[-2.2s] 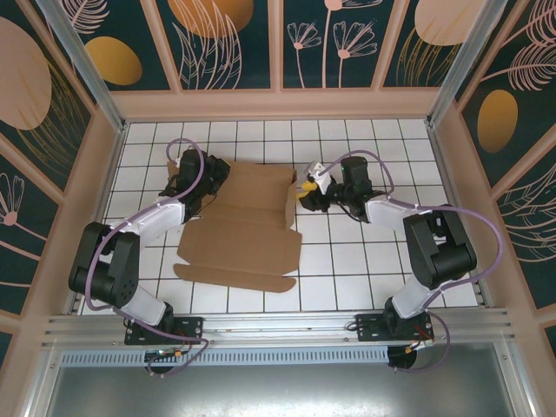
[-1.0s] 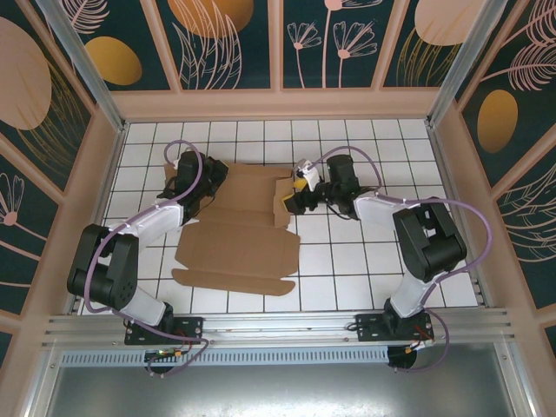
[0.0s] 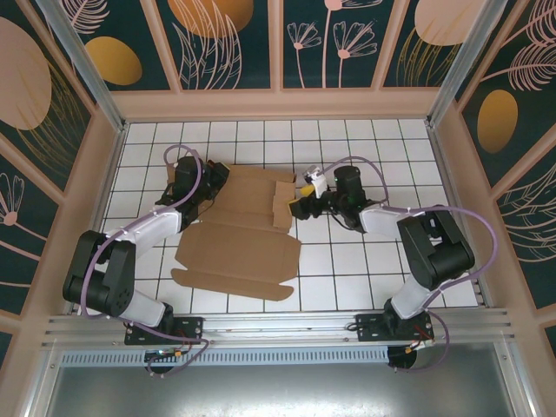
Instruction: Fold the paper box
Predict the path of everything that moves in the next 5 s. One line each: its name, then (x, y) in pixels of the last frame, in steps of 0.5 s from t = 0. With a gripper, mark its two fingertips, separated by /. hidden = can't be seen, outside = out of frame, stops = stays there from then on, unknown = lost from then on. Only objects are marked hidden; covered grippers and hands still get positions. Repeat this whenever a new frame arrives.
brown cardboard box: (237, 229) (235, 236) (233, 226) (239, 213) (238, 211) (239, 209) (239, 207) (241, 206) stops
robot's right gripper: (288, 204)/(300, 192) (285, 206)/(298, 192) (278, 211)/(295, 197) (287, 192)/(297, 185) (291, 196)/(303, 184) (281, 195)/(295, 180) (278, 182)/(292, 171) (286, 172)/(291, 169) (287, 164)/(289, 163) (288, 162)/(290, 162) (290, 174)/(311, 169)

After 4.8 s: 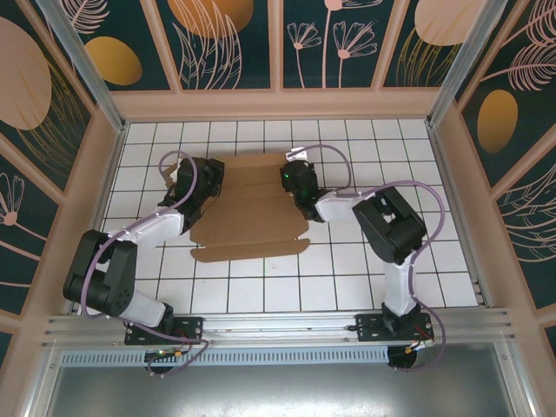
brown cardboard box: (243, 206) (245, 207) (246, 206) (245, 208) (244, 208) (245, 207) (246, 207) (249, 208) (255, 211) (263, 216) (271, 221)
robot's left gripper: (221, 164)/(221, 164) (223, 165)/(223, 165) (221, 165)/(221, 164) (220, 165)/(220, 165) (220, 167)/(220, 167) (221, 164)/(221, 164) (221, 164)/(221, 164) (224, 163)/(224, 163) (229, 179)/(235, 170) (213, 189)/(223, 186) (215, 182)/(225, 178)
robot's right gripper: (288, 168)/(303, 165) (289, 179)/(310, 173) (289, 174)/(297, 172) (287, 174)/(299, 172) (306, 173)/(323, 169) (287, 185)/(301, 177) (287, 169)/(297, 165) (289, 168)/(293, 166) (305, 173)/(307, 173) (319, 183)/(321, 182) (321, 183)/(323, 183)

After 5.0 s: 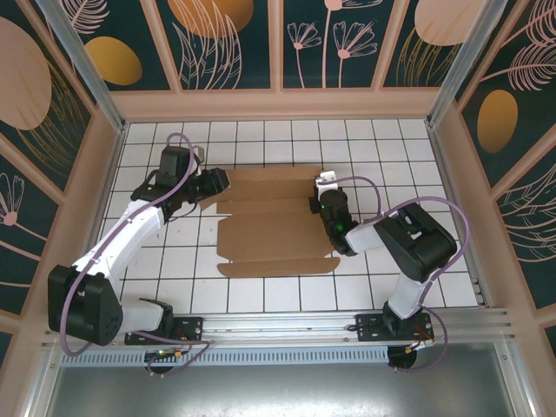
brown cardboard box: (271, 221) (271, 221) (271, 221) (270, 221) (268, 221) (269, 221) (269, 221) (269, 220) (269, 215) (270, 210) (271, 210)
robot's left gripper: (215, 183)/(225, 178) (213, 185)/(222, 181) (226, 164)/(231, 162) (241, 174)/(245, 173) (223, 168)/(230, 164) (213, 180)/(224, 174) (226, 182)/(233, 175) (227, 181)/(233, 175) (204, 180)/(213, 176) (214, 200)/(222, 196) (207, 194)/(219, 187)

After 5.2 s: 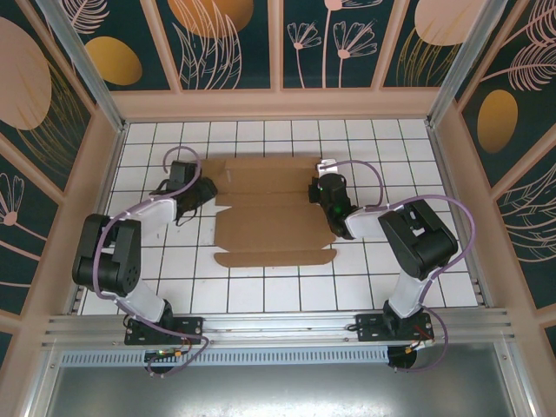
robot's left gripper: (199, 196)/(211, 188) (208, 208)/(219, 202) (216, 199)/(227, 195) (216, 205)/(229, 200) (211, 203)/(226, 197) (218, 196)/(230, 190) (225, 190)/(236, 185) (227, 195)/(238, 190) (226, 196)/(239, 193) (227, 194)/(240, 190) (232, 192)/(244, 189)

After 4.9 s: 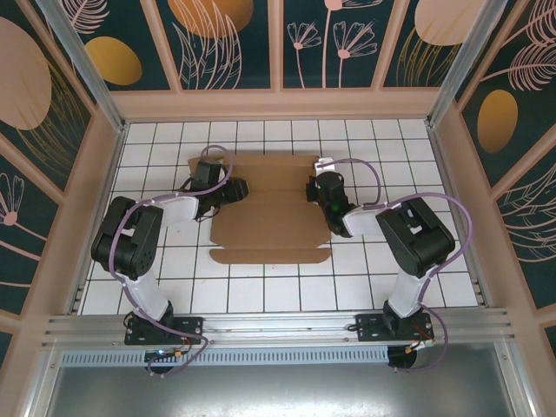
robot's left gripper: (233, 192)/(245, 188) (218, 188)/(230, 185) (177, 179)/(200, 175) (184, 175)/(206, 175) (187, 176)/(203, 179) (200, 172)/(206, 173) (199, 172)/(201, 173) (202, 169)/(208, 170) (196, 166)/(208, 166) (163, 152)/(183, 148) (167, 162)/(179, 157)

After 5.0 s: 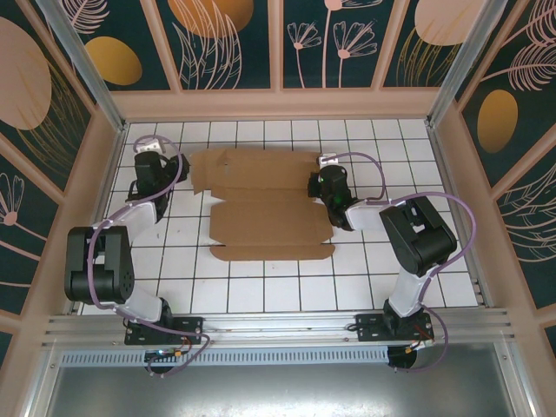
brown cardboard box: (267, 203) (270, 203) (271, 202) (273, 202) (275, 202) (273, 204) (271, 207) (267, 212) (264, 216) (261, 218) (261, 219)
robot's left gripper: (167, 162)/(180, 157) (194, 165)/(205, 162) (213, 166)/(223, 167) (218, 167)/(228, 170) (220, 171)/(229, 176) (222, 167)/(232, 174) (224, 163)/(234, 169) (221, 172)/(229, 176) (217, 180)/(219, 180) (217, 180)/(219, 180) (215, 184)/(219, 184)
robot's right gripper: (317, 174)/(318, 174) (316, 174)/(318, 174) (318, 173)/(319, 173) (319, 173)/(320, 173) (320, 172)/(321, 171) (319, 174)/(321, 174) (318, 177)/(320, 177) (315, 180)/(316, 179) (309, 183)/(311, 183) stops

